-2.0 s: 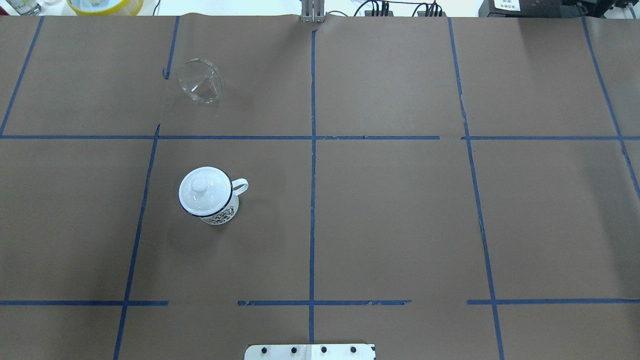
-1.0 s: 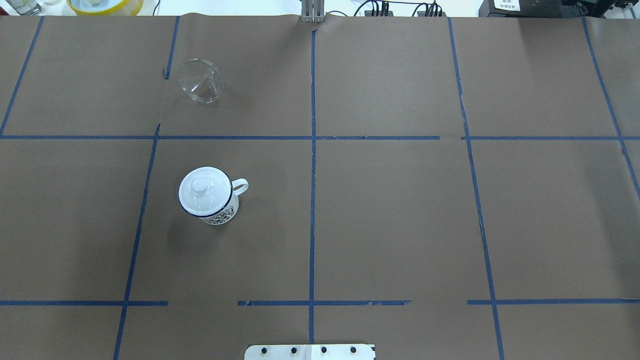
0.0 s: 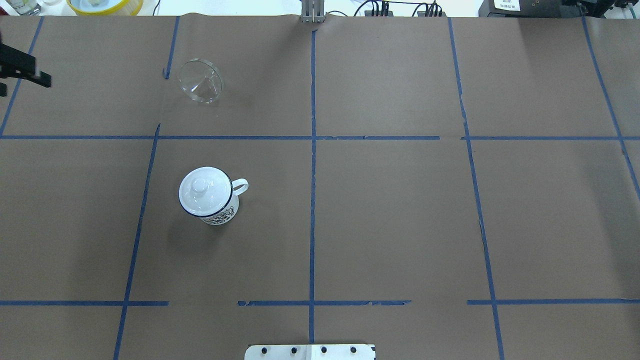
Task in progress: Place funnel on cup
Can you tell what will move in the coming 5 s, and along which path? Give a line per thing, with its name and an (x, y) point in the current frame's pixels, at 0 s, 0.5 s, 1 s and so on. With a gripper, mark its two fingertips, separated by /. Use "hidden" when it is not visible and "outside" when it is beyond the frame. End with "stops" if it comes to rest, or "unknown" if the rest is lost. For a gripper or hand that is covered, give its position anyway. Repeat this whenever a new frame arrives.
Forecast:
white round lid: (205, 191) (205, 191) (205, 191) (205, 191) (205, 191) (205, 191) (205, 191) (207, 191) (205, 191) (196, 191) (170, 208)
robot's left gripper: (8, 92)/(49, 84) (134, 141)/(176, 127) (176, 170)/(219, 157) (182, 182)/(224, 170) (182, 186)/(220, 175) (184, 186)/(220, 176) (189, 187)/(217, 179) (191, 188)/(217, 181) (195, 188)/(211, 184) (183, 187)/(200, 182) (119, 208)/(138, 206)

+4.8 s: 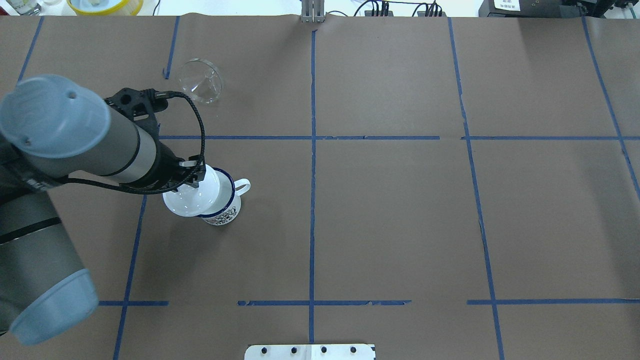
white round lid: (191, 191) (136, 236) (142, 255) (154, 265) stops
robot's left gripper: (148, 195)/(166, 192) (108, 233)/(125, 232) (127, 259)/(142, 257) (142, 264)/(157, 262) (141, 263)/(160, 260) (124, 225)/(163, 214) (151, 147)/(177, 115) (193, 106)/(202, 68) (198, 86)/(203, 51) (199, 82)/(203, 51) (199, 58)/(200, 51)

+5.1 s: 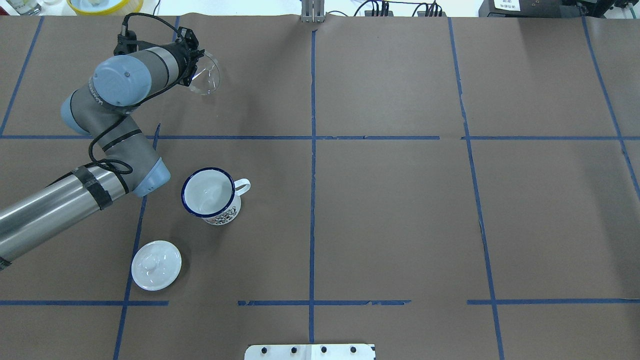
clear glass funnel: (200, 73) (201, 49) (208, 37) (188, 66) (170, 108) (181, 145) (203, 186) stops
robot's left gripper: (198, 53)/(199, 49) (199, 23)/(199, 22) (209, 4)/(209, 2) (202, 34)/(203, 32) (194, 95)/(196, 94) (214, 144)/(215, 143) (224, 181)/(225, 180) (231, 187)/(232, 187) (226, 172)/(228, 172) (225, 171)/(227, 170) (230, 176)/(232, 176)

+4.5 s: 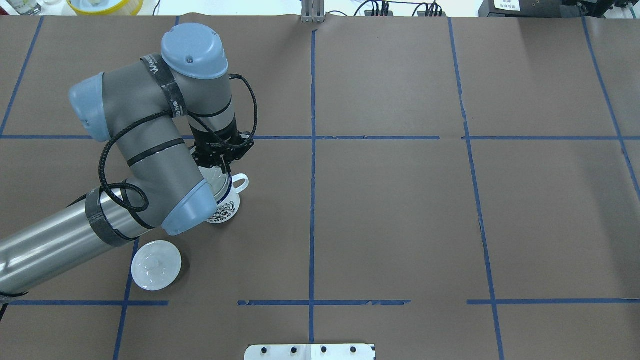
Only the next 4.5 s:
robot's left gripper: (226, 171)/(227, 170) (230, 177)/(232, 176) (230, 180)/(234, 179) (215, 178)/(242, 171) (127, 138)/(173, 133) outside outside outside outside outside

